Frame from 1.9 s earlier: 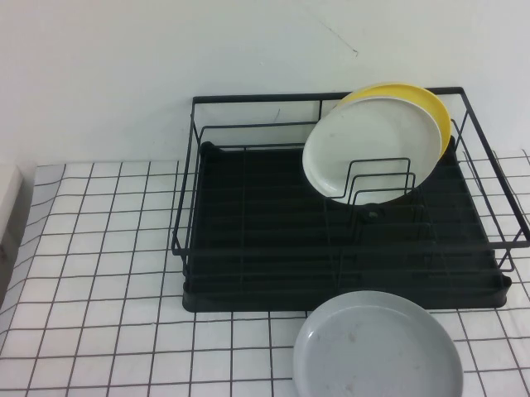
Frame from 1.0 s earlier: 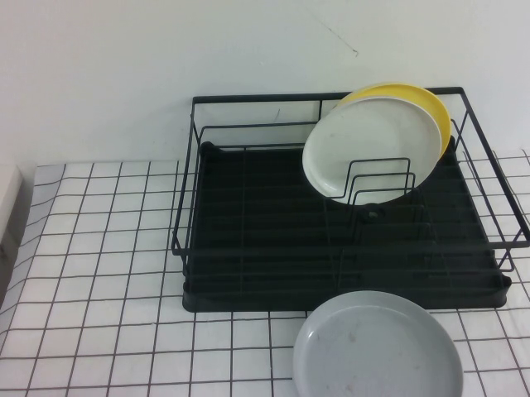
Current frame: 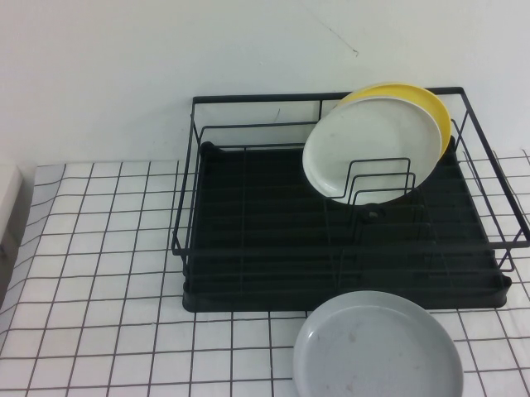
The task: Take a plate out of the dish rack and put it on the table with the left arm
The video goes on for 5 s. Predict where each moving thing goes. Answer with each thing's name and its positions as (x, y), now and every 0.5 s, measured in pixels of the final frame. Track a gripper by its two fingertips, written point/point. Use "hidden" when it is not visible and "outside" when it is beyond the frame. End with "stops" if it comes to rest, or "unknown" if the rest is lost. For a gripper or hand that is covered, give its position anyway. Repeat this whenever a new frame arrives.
robot's left gripper: outside outside outside (158, 84)/(158, 84) (240, 115)/(242, 116) (258, 131)/(291, 141) (297, 125)/(327, 140) (319, 107)/(343, 134) (325, 128)/(329, 133) (323, 119)/(334, 129) (325, 127)/(337, 137)

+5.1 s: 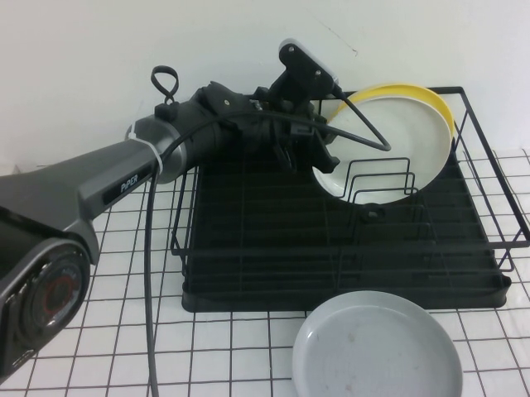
white plate: (382, 151) (384, 128) (414, 36) (378, 187) (354, 313) (375, 337) (378, 357) (377, 362) stops
robot's left gripper: (327, 128)/(335, 136) (332, 102)/(335, 104) (331, 3)/(334, 6) (281, 145)/(285, 147) (269, 293)/(272, 294) (304, 317)/(307, 318) (290, 320)/(320, 335) (276, 281)/(280, 283) (216, 170)/(216, 171) (101, 155)/(101, 155) outside

